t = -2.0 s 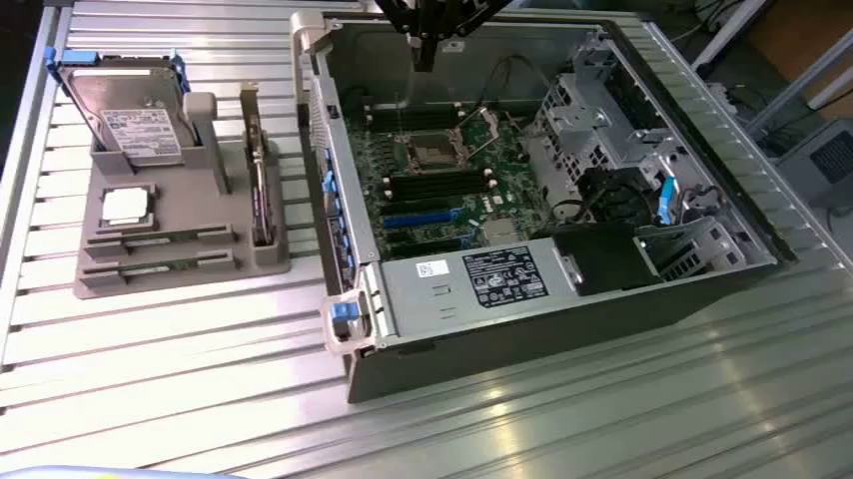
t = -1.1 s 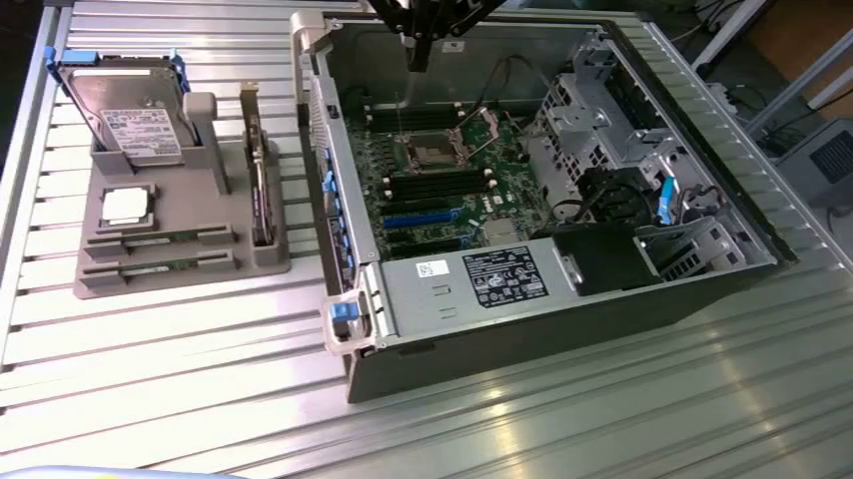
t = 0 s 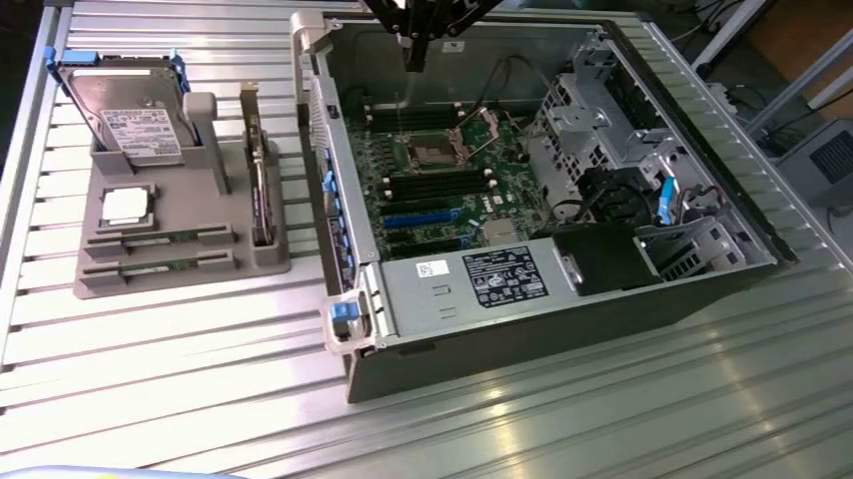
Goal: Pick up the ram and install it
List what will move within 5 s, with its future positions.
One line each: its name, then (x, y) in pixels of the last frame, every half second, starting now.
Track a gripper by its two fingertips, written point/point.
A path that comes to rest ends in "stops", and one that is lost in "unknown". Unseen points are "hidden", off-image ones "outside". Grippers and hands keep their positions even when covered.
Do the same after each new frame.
black robot gripper: (411, 69)/(417, 69) (407, 69)/(414, 69) (404, 69)/(411, 69) (401, 70)/(408, 70) (399, 71)/(406, 71) (397, 71)/(404, 71) (395, 71)/(401, 71) (392, 71)/(399, 71) (389, 71)/(396, 71) stops

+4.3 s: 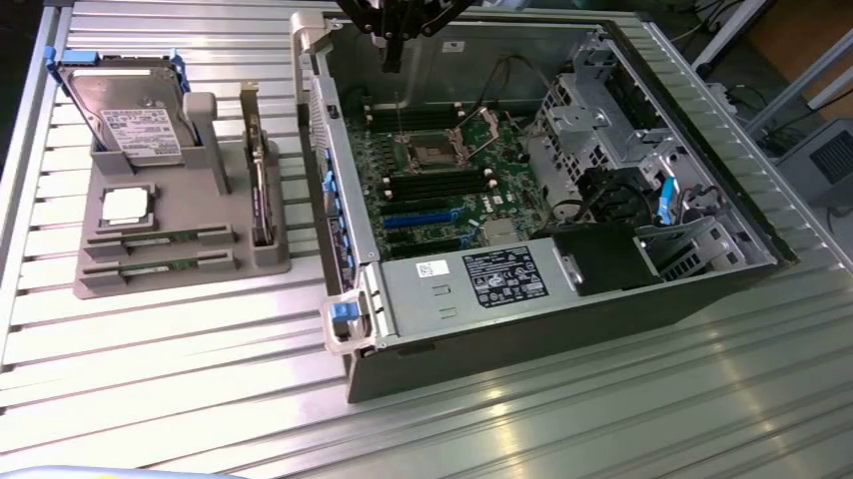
black robot gripper: (388, 71)/(395, 71) (385, 71)/(391, 71) (381, 71)/(388, 71) (378, 71)/(385, 71) (372, 71)/(379, 71) (367, 71)/(373, 71) (361, 71)/(367, 71) (355, 71)/(362, 71) (352, 71)/(359, 71) (349, 71)/(355, 71) (345, 71)/(352, 71)

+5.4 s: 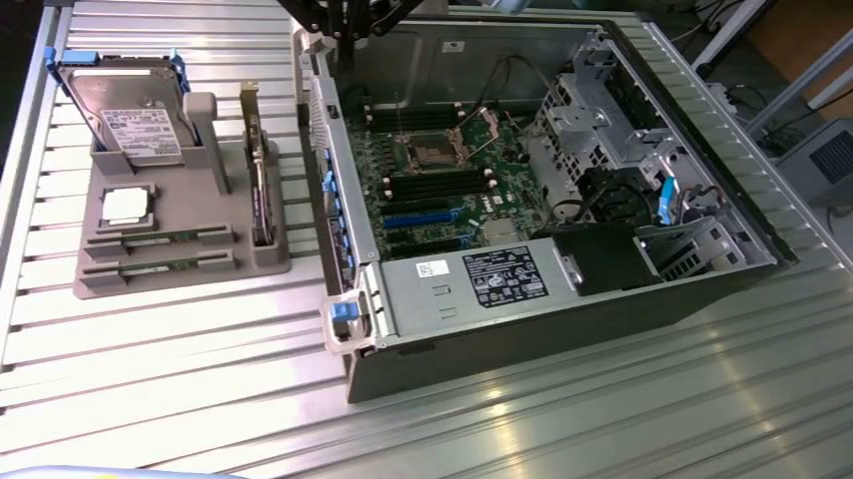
black robot gripper: (343, 71)/(349, 71) (339, 71)/(345, 71) (335, 71)/(342, 71) (329, 72)/(336, 72) (325, 72)/(331, 72) (319, 72)/(326, 72) (313, 72)/(319, 72) (304, 72)/(311, 72) (296, 72)/(303, 72) (290, 72)/(296, 72) (284, 73)/(291, 73)

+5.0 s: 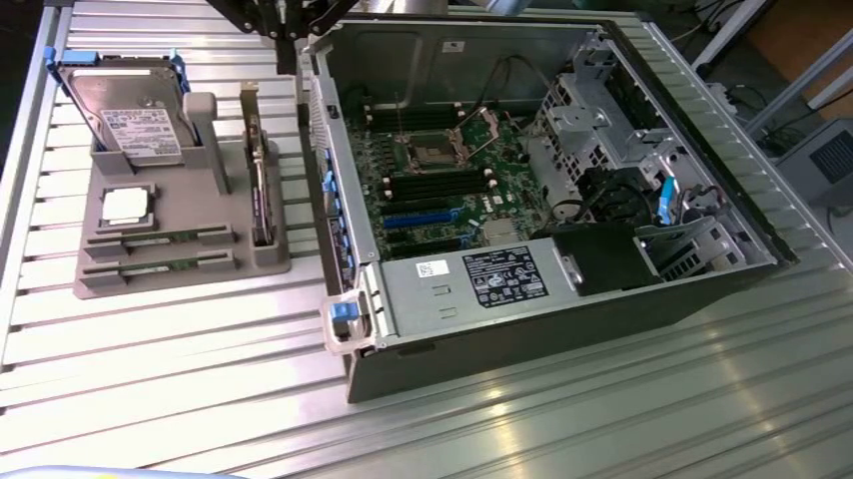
black robot gripper: (284, 73)/(291, 73) (277, 73)/(284, 73) (271, 73)/(277, 73) (263, 73)/(270, 73) (256, 74)/(262, 74) (248, 75)/(255, 75) (243, 75)/(249, 75) (237, 75)/(244, 75) (233, 75)/(240, 75) (228, 75)/(235, 75) (224, 75)/(230, 75)

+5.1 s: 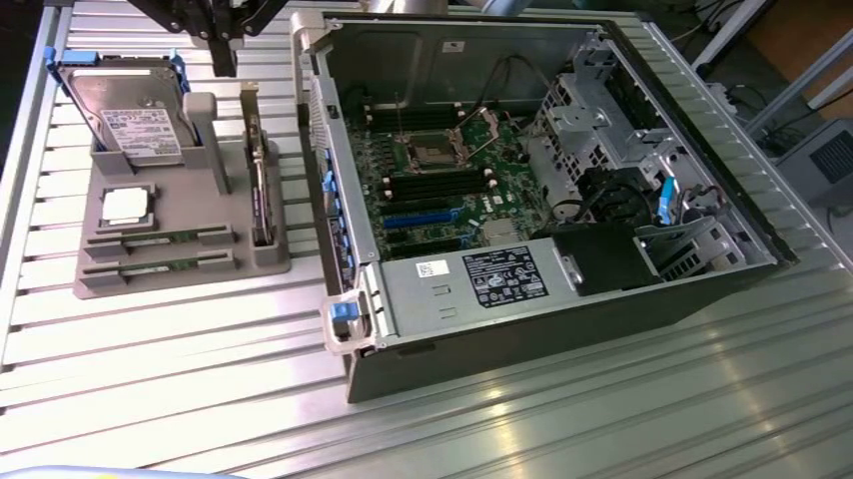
black robot gripper: (223, 76)/(229, 76) (216, 76)/(223, 76) (208, 76)/(215, 76) (200, 76)/(207, 76) (195, 76)/(201, 76) (189, 77)/(196, 77) (183, 77)/(189, 77) (175, 77)/(182, 77) (170, 78)/(177, 78) (169, 81)/(176, 81) (169, 85)/(176, 85)

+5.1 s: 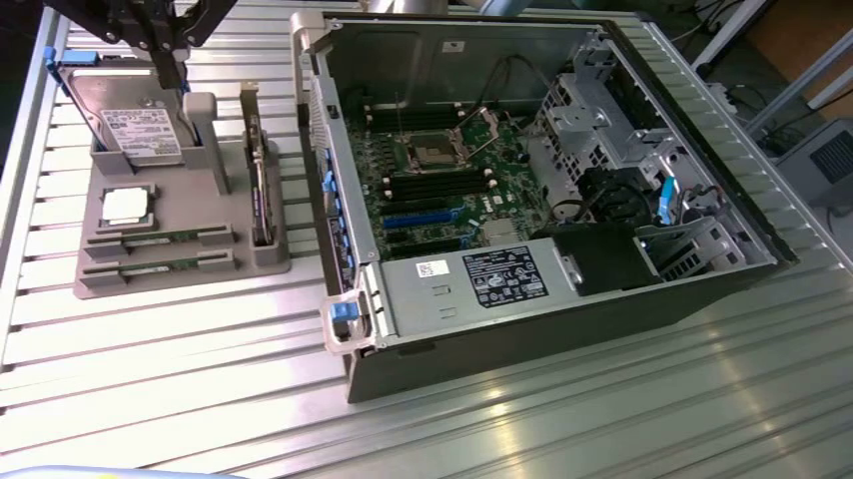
black robot gripper: (169, 87)/(176, 87) (169, 88)/(176, 88) (169, 95)/(176, 95) (169, 105)/(176, 105) stops

